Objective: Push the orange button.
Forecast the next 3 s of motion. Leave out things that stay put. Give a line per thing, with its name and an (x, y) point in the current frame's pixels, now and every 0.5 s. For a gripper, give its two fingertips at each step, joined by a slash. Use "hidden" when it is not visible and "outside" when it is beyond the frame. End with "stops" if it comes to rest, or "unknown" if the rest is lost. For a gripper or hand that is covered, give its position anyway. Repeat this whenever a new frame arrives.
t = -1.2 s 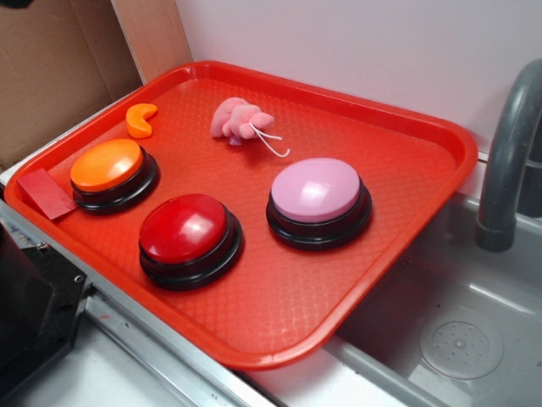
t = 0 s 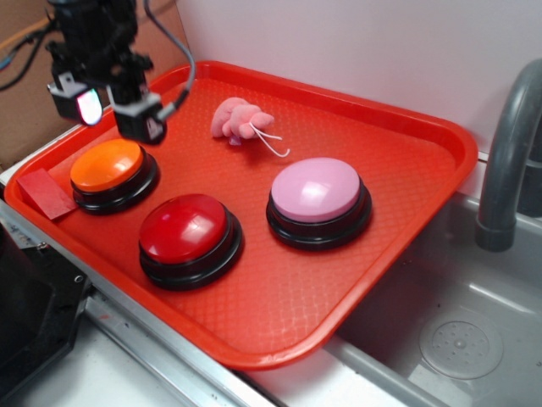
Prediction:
robot's right gripper: (98, 124)/(148, 139) (90, 122)/(126, 152) (100, 144)/(125, 175) (91, 149)/(116, 180) (33, 94)/(67, 119) (12, 85)/(47, 107) outside/(36, 83)

